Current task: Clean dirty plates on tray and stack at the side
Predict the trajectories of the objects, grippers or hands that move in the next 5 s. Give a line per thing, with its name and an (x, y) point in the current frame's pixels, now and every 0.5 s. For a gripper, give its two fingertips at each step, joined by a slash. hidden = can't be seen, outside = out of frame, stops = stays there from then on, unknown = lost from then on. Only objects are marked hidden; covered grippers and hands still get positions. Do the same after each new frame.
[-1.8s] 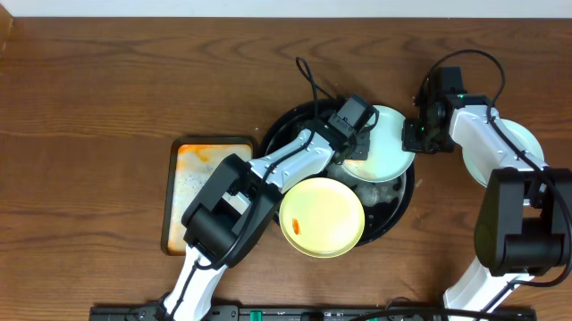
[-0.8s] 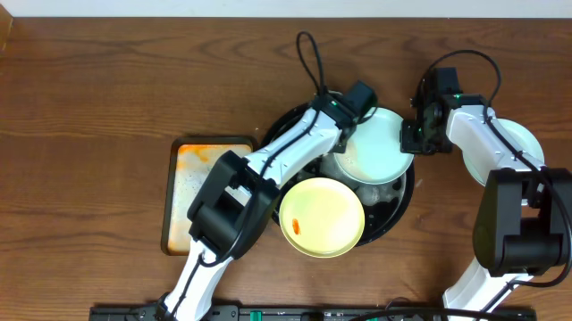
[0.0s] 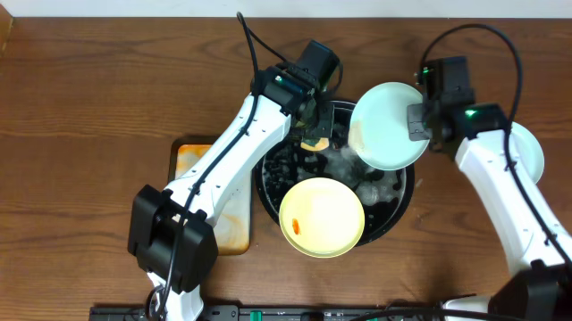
pale green plate: (390, 126) (377, 130) (384, 134) (384, 134) (384, 134) (384, 134) (382, 133) (388, 132) (401, 130) (425, 130) (492, 134)
green and yellow sponge: (314, 140) (290, 144) (284, 161) stops
robot's left gripper: (313, 129)/(315, 129) (288, 135)/(290, 135) (282, 151)/(284, 151) stops
robot's right gripper: (430, 117)/(430, 117) (418, 110)/(418, 110) (412, 108)/(412, 108) (411, 108)/(411, 108) (411, 108)/(411, 108) (411, 108)/(411, 108) (405, 106)/(405, 106) (408, 110)/(408, 110) (416, 116)/(416, 116) (469, 124)/(469, 124) (545, 149)/(545, 149)

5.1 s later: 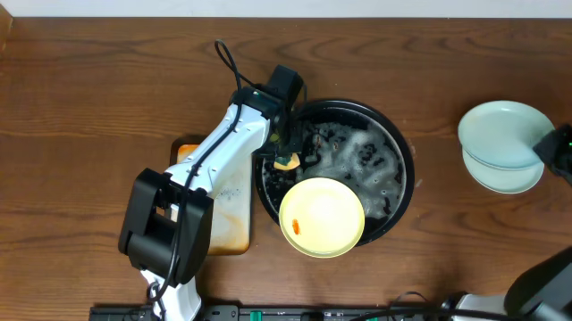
pale green plate: (506, 135) (502, 144) stops
yellow plate: (322, 218) (322, 218) (322, 218) (322, 218) (322, 218) (322, 218) (324, 213) (325, 203) (317, 197) stops
green and yellow sponge: (286, 160) (286, 160) (273, 165) (242, 177) (219, 192) (215, 203) stops
robot's left gripper: (285, 150)/(287, 150) (285, 150)/(287, 150) (285, 151)/(287, 151) (240, 159)/(243, 159) (207, 192)/(209, 192) (212, 194)/(216, 194) stops
robot's right gripper: (550, 156)/(550, 156) (548, 169)/(549, 169) (539, 133)/(552, 150) (441, 115)/(462, 123) (372, 166)/(383, 165) (354, 203)/(364, 201) (360, 206)/(360, 206) (369, 177)/(369, 177) (354, 185)/(370, 182) (350, 186)/(363, 182) (348, 182)/(356, 180)

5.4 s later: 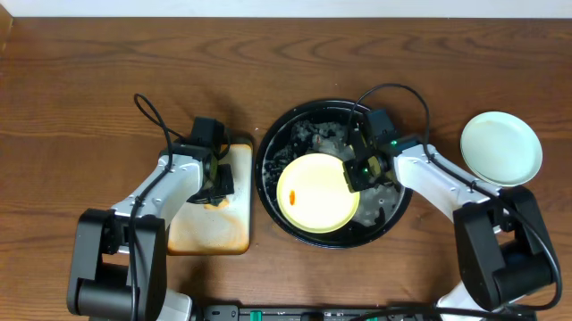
yellow plate: (318, 193) (334, 178) (336, 173) stops
green and yellow sponge: (215, 201) (217, 196) (221, 197) (224, 200) (243, 177) (293, 152) (316, 168) (321, 174) (314, 170) (313, 168) hidden
robot's left gripper: (212, 192)/(217, 191) (213, 188)/(218, 187) (219, 189)/(223, 188) (219, 195)/(223, 194) (230, 170)/(234, 169) (292, 155)/(296, 154) (324, 166)/(327, 166) (321, 172)/(325, 171) (299, 165)/(302, 165) (281, 153)/(285, 153) (269, 142)/(271, 142)
robot's right gripper: (354, 179)/(354, 179) (374, 171)/(374, 171) stops

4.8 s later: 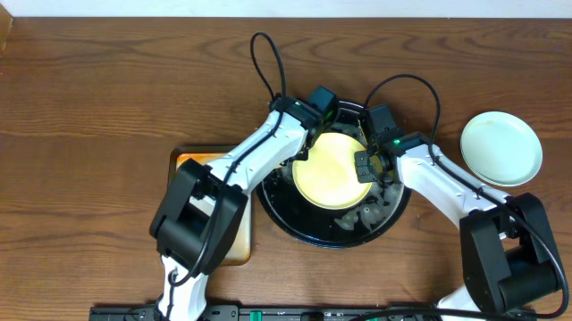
yellow plate: (333, 170) (333, 170) (333, 170) (333, 170) (341, 165) (349, 158) (358, 151) (369, 143) stops
green and yellow sponge: hidden hidden (204, 184) (212, 208) stops
robot's left gripper: (270, 149)/(273, 149) (217, 138)/(220, 137) (197, 180)/(203, 178) (195, 193)/(206, 189) (202, 191)/(222, 184) (194, 184)/(228, 174) stops
robot's right gripper: (373, 168)/(373, 168) (378, 154)/(378, 154) (368, 159)/(387, 155) (369, 166)/(377, 165) (369, 164)/(369, 164) (384, 136)/(384, 136) (388, 130)/(388, 130) (381, 123)/(381, 123) stops

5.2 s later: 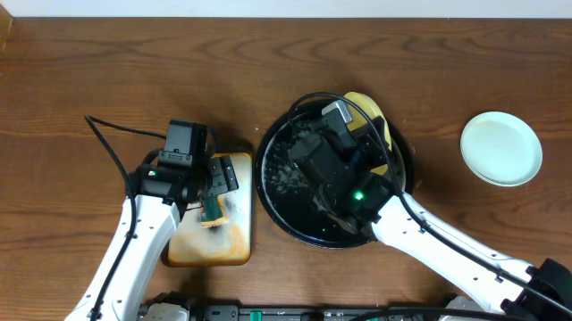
yellow plate: (370, 139) (370, 138) (370, 138) (407, 126) (476, 135) (503, 146) stops
robot's left gripper: (193, 185)/(229, 174) (193, 185)/(229, 174) (193, 185)/(229, 174) (193, 185)/(229, 174) (193, 185)/(229, 174) (193, 185)/(229, 174) (193, 185)/(229, 174) (193, 185)/(229, 174) (192, 181)/(233, 169) (203, 164)/(228, 157) (226, 160)/(227, 160)
robot's right gripper: (380, 120)/(380, 120) (378, 119)/(378, 119) (394, 120)/(394, 120) (460, 116)/(460, 116) (527, 137)/(527, 137) (532, 151)/(532, 151) (452, 112)/(466, 119) (388, 113)/(411, 110) (393, 114)/(417, 111) stops

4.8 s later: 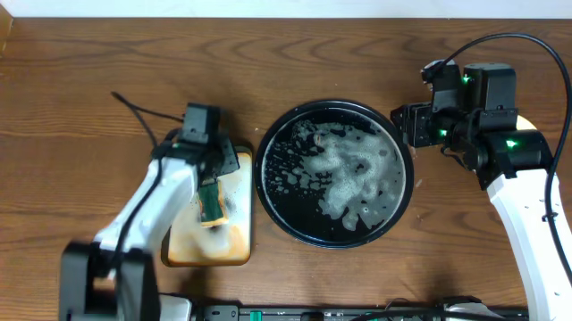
green and yellow sponge: (212, 203) (212, 202) (212, 192) (214, 180) stops
rectangular tray of soapy water: (209, 206) (209, 205) (210, 195) (211, 182) stops
robot's left gripper: (221, 161)/(225, 159) (216, 157)/(217, 157) (215, 146)/(216, 146) (213, 131)/(214, 130) (202, 134)/(219, 129) (158, 166)/(200, 154) (157, 171)/(199, 159) stops
robot's right gripper: (393, 114)/(417, 112) (393, 115)/(418, 112) (392, 115)/(417, 113) (392, 115)/(417, 113) (392, 115)/(418, 113) (383, 116)/(426, 112) (383, 116)/(426, 112) (386, 121)/(430, 118) (393, 124)/(444, 103) (390, 185)/(438, 164) (393, 192)/(442, 173)

